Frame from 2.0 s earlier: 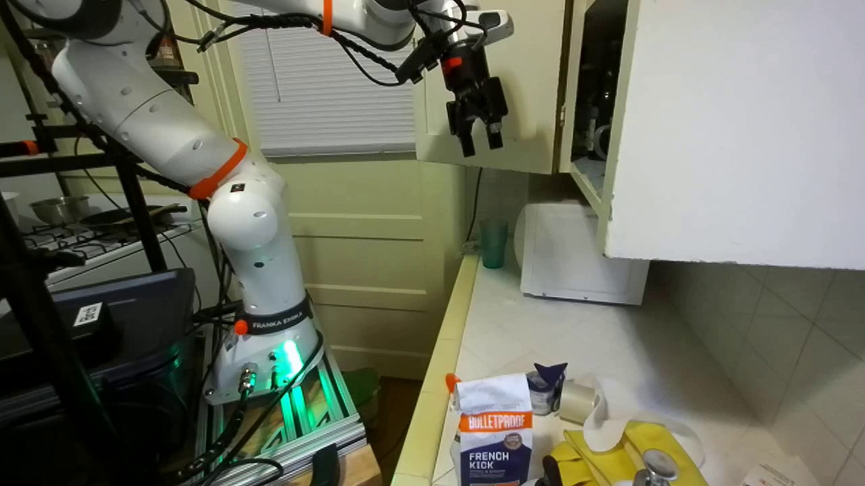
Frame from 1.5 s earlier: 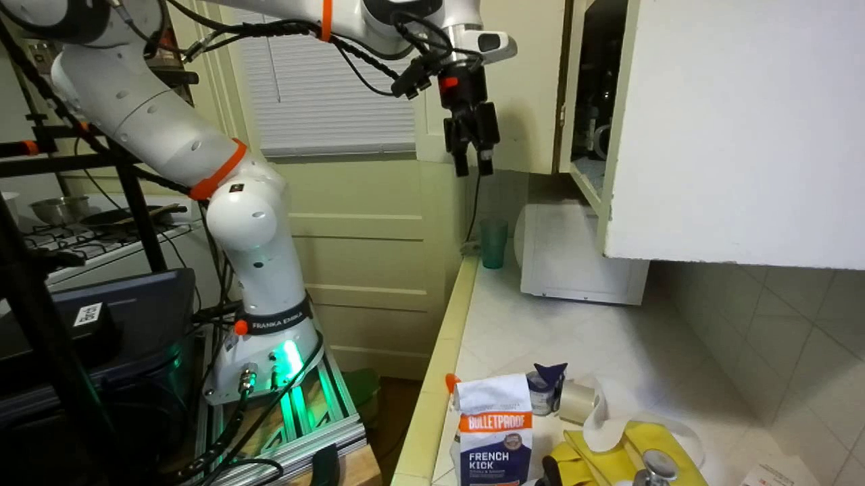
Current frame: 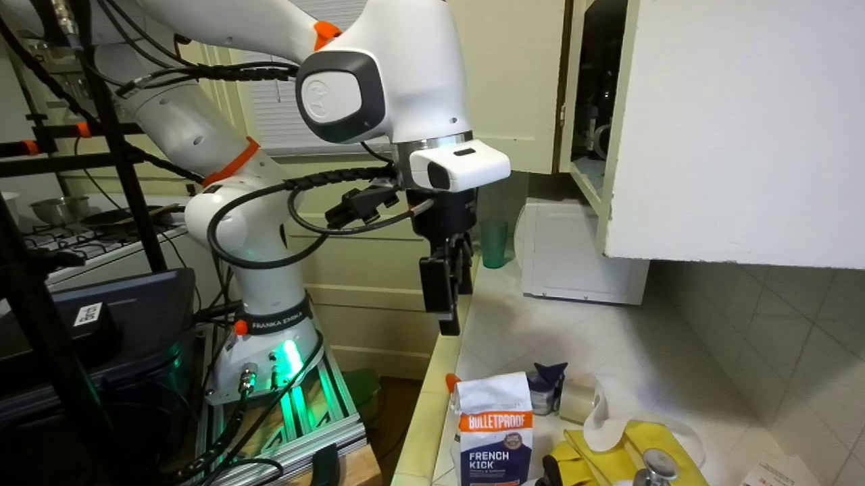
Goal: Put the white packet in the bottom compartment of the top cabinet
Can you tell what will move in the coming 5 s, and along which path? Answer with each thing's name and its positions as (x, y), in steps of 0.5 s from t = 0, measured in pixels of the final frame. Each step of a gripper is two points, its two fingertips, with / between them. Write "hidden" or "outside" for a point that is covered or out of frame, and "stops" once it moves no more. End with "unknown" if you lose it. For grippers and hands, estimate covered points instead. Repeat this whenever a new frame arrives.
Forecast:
white and blue coffee packet: (493, 436) (493, 436) (493, 436) (491, 433) (490, 433) (493, 413) (502, 369) (511, 325) (523, 271) (533, 235) (534, 234)
gripper: (452, 334)/(465, 297) (466, 366)/(476, 326) (476, 392)/(479, 350) (476, 405)/(477, 381) (478, 398)/(478, 396) (490, 394)/(490, 392) (494, 358)/(494, 357) (497, 295)/(496, 294) (506, 237)/(505, 237) (519, 201)/(518, 201) (519, 203)/(518, 203)

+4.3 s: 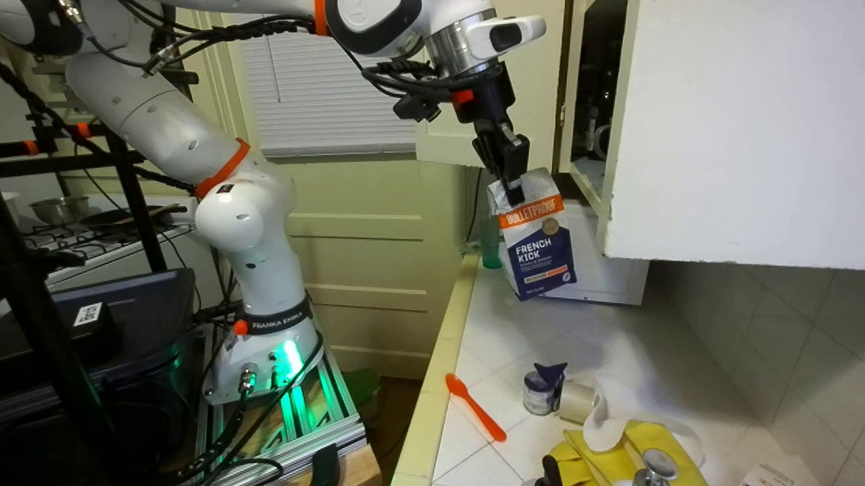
white and blue coffee packet: (532, 235) (534, 234) (538, 222) (534, 203) (540, 172) (550, 139) (569, 129) (591, 128) (615, 127) (629, 128) hidden
gripper: (518, 204)/(517, 204) (518, 204)/(517, 204) (525, 190)/(524, 190) (514, 174)/(513, 173) (523, 141)/(522, 141) (532, 107)/(531, 107) (548, 95)/(546, 95) (583, 95)/(581, 95) (607, 94)/(606, 94) (621, 94)/(619, 94) (630, 91)/(619, 93)

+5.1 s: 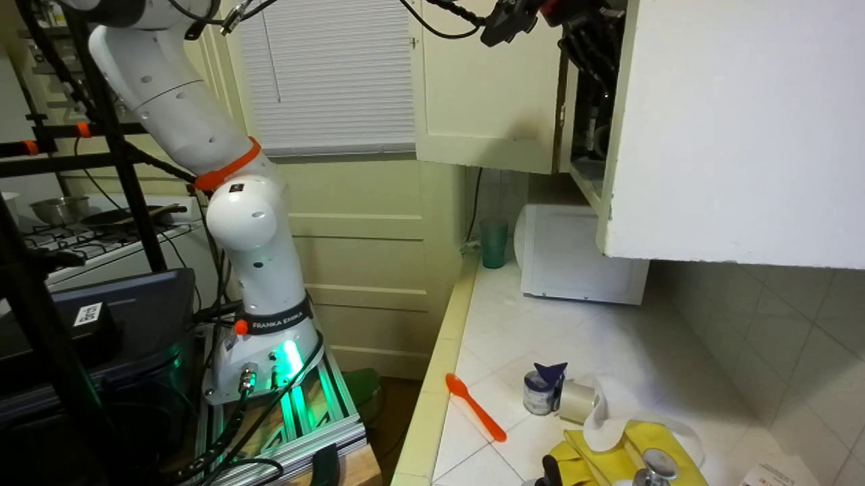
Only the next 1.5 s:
gripper: (636, 90)/(618, 92) (646, 85)/(607, 91) (612, 95)/(576, 97) (563, 100)/(536, 104)

